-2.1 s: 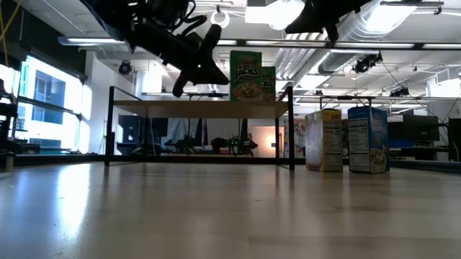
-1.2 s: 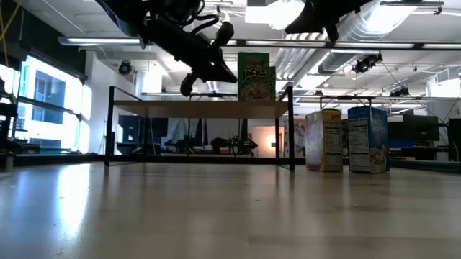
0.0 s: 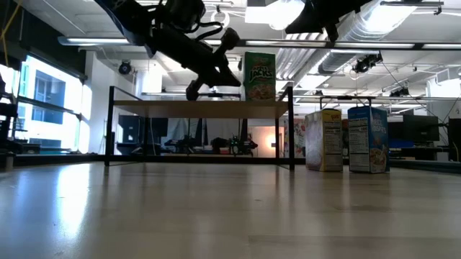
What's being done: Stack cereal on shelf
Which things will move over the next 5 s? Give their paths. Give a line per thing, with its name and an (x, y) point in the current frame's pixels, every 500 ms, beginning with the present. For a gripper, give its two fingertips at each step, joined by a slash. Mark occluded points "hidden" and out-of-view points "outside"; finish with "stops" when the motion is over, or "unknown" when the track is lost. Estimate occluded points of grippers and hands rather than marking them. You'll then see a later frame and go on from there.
robot's left gripper: (240, 84)/(240, 84) (238, 83)/(238, 83) (229, 74)/(229, 74) (242, 81)/(242, 81) (240, 84)/(240, 84) (239, 80)/(239, 80) (239, 79)/(239, 79) (243, 82)/(243, 82) (247, 74)/(247, 74) (224, 53)/(224, 53) (184, 3)/(184, 3)
robot's right gripper: (286, 33)/(286, 33) (286, 33)/(286, 33) (290, 43)/(290, 43) (293, 51)/(293, 51) (293, 51)/(293, 51) (293, 50)/(293, 50) (293, 50)/(293, 50) (293, 50)/(293, 50) (293, 50)/(293, 50) (295, 48)/(295, 48) (301, 42)/(301, 42)

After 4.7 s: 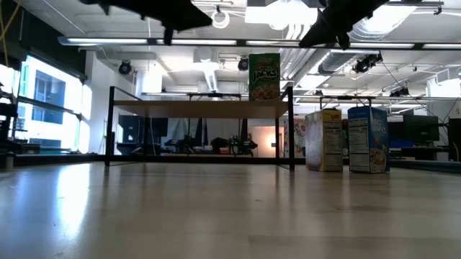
blue Rice Krispies cereal box: (369, 140) (369, 140) (369, 140) (369, 140) (369, 140) (369, 140) (369, 140) (369, 140) (368, 139) (351, 75) (331, 21)
robot's left gripper: (211, 22)/(211, 22) (180, 4)/(180, 2) (180, 10)/(180, 3) (180, 12)/(180, 5) (178, 31)/(178, 31) (177, 38)/(177, 38) (177, 41)/(177, 41) (177, 27)/(177, 27) (176, 23)/(176, 23) (171, 12)/(171, 12) outside
robot's right gripper: (299, 47)/(299, 47) (300, 41)/(300, 41) (343, 54)/(350, 63) (381, 79)/(409, 91) (360, 90)/(393, 103) (351, 108)/(385, 118) (352, 122)/(386, 130) (355, 124)/(390, 131) (359, 125)/(381, 129) (365, 94)/(376, 99) (328, 3)/(332, 15)

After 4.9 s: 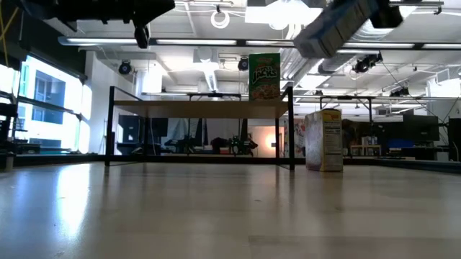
blue Rice Krispies cereal box: (337, 23) (309, 15) (281, 7) (265, 4) (248, 5) (219, 18) (208, 33) (218, 69) (220, 79) (218, 80) (215, 81)
robot's left gripper: (175, 4)/(174, 1) outside outside (265, 3)/outside (259, 2)/outside (217, 10)/outside (209, 42)/(213, 35) (217, 73)/(223, 69) (220, 84)/(225, 81) (217, 91)/(226, 87) (215, 82)/(225, 78)
robot's right gripper: (335, 13)/(340, 24) outside outside outside outside outside/(328, 27) (311, 8)/(316, 41) outside/(305, 25) stops

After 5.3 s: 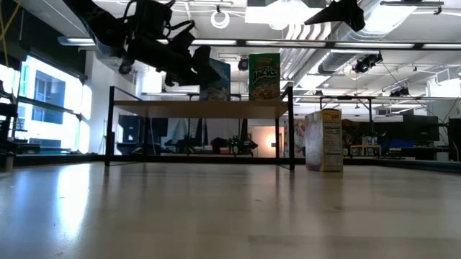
yellow Corn Pops cereal box: (323, 140) (323, 140) (323, 140) (323, 140) (323, 140) (323, 140) (323, 140) (323, 140) (325, 140) (328, 140) (333, 138)
robot's left gripper: (209, 81)/(220, 76) (192, 73)/(202, 66) (211, 74)/(211, 74) (215, 85)/(215, 85) (214, 84)/(214, 84) outside outside stops
robot's right gripper: outside/(304, 23) outside/(304, 22) outside/(304, 23) outside/(304, 23) outside/(304, 23) (310, 12)/(319, 36) (319, 82)/(341, 88) (326, 104)/(327, 104) (313, 120)/(313, 120) (320, 126)/(320, 126) (343, 130)/(343, 130)

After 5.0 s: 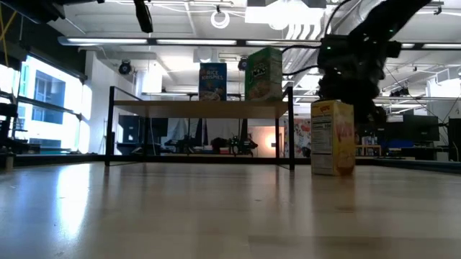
yellow Corn Pops cereal box: (333, 138) (332, 137) (298, 136) (280, 136) (267, 137) (259, 137) stops
robot's right gripper: (343, 130)/(343, 130) (354, 119)/(354, 119) (327, 117)/(327, 117) (280, 107)/(280, 107) (256, 46)/(256, 46) (258, 65)/(258, 65) (264, 73)/(264, 73) (281, 67)/(281, 67) (279, 69)/(279, 69) (281, 69)/(281, 69) (334, 55)/(334, 55)

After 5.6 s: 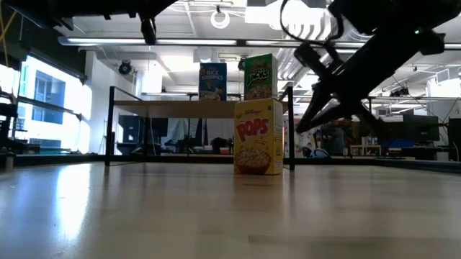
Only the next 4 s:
yellow Corn Pops cereal box: (259, 137) (225, 137) (202, 137) (195, 137) (191, 137) (190, 137) (182, 96) (169, 61) (161, 71)
robot's left gripper: outside (177, 26)/(177, 26) (173, 44)/(173, 43) (189, 69)/(184, 58) (211, 99)/(201, 93) (201, 123)/(188, 123) (195, 109)/(191, 108) (169, 31)/(165, 31) (168, 73)/(166, 73)
robot's right gripper: (296, 131)/(296, 131) (262, 137)/(262, 137) (215, 127)/(215, 127) (271, 87)/(271, 87) (288, 73)/(288, 73) (290, 74)/(290, 74) (290, 74)/(290, 74) (289, 75)/(289, 75) (286, 73)/(286, 73)

